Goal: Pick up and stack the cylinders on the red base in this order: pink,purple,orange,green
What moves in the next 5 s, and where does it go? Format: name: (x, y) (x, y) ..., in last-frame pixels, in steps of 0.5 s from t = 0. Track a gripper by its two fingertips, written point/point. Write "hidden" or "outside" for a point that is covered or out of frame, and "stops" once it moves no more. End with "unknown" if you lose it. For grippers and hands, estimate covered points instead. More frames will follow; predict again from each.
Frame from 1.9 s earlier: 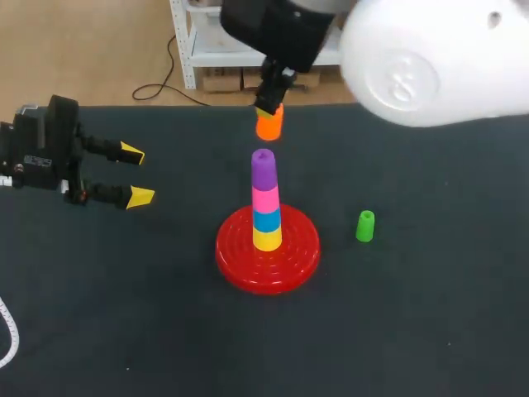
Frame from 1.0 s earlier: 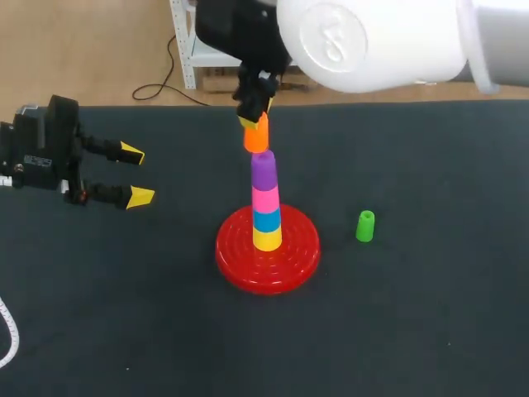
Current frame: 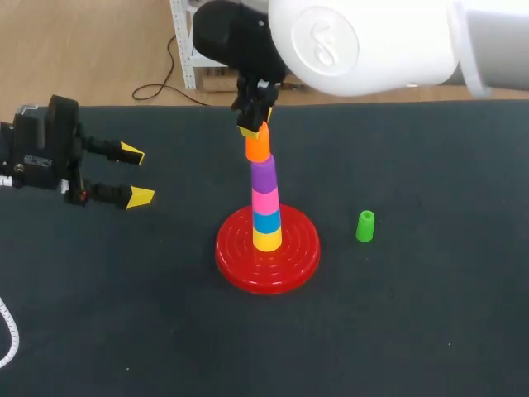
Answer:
robot's right gripper: (253, 134)/(260, 121) (255, 135)/(263, 122) (258, 137)/(266, 124) (256, 134)/(264, 121) (257, 141)/(264, 128) (244, 137)/(254, 123) (278, 117)/(312, 81) (358, 173)/(395, 144) (363, 220)/(399, 193) (356, 226)/(393, 201) (358, 221)/(380, 207)

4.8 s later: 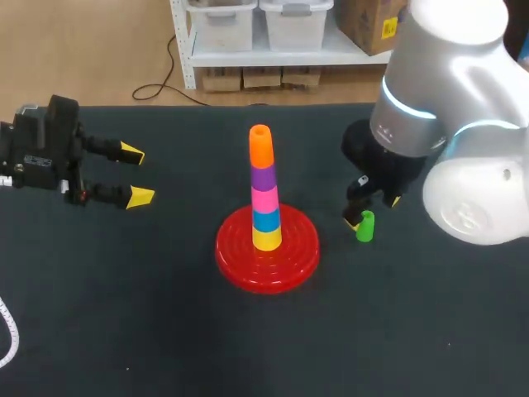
green cylinder: (365, 227) (366, 228) (366, 228) (366, 229) (366, 229) (366, 229) (365, 225) (364, 220) (358, 163) (329, 101) (277, 80)
robot's right gripper: (355, 225)/(388, 203) (359, 217)/(372, 209) (362, 211)/(362, 211) (360, 210)/(371, 203) (349, 225)/(385, 202) (356, 226)/(383, 210) (362, 223)/(375, 215) (362, 219)/(372, 213) (364, 165)/(374, 159) (335, 81)/(344, 74) (259, 69)/(266, 59)

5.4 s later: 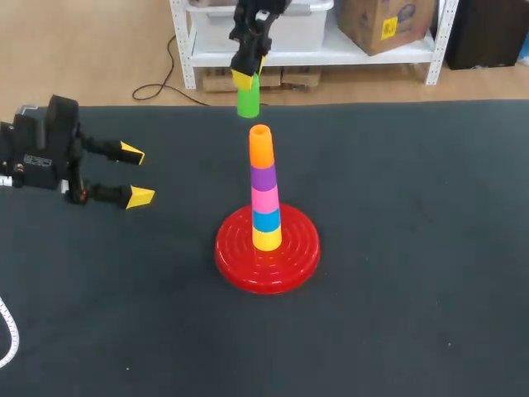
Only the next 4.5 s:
green cylinder: (249, 96) (256, 101) (263, 107) (259, 107) (258, 108) (258, 108) (260, 112) (262, 116) (260, 119) (258, 123)
robot's right gripper: (244, 85)/(251, 75) (254, 88)/(259, 79) (260, 96)/(265, 86) (258, 96)/(261, 85) (255, 98)/(259, 87) (255, 98)/(259, 87) (261, 107)/(265, 96) (257, 105)/(261, 94) (253, 109)/(257, 98) (253, 113)/(257, 103)

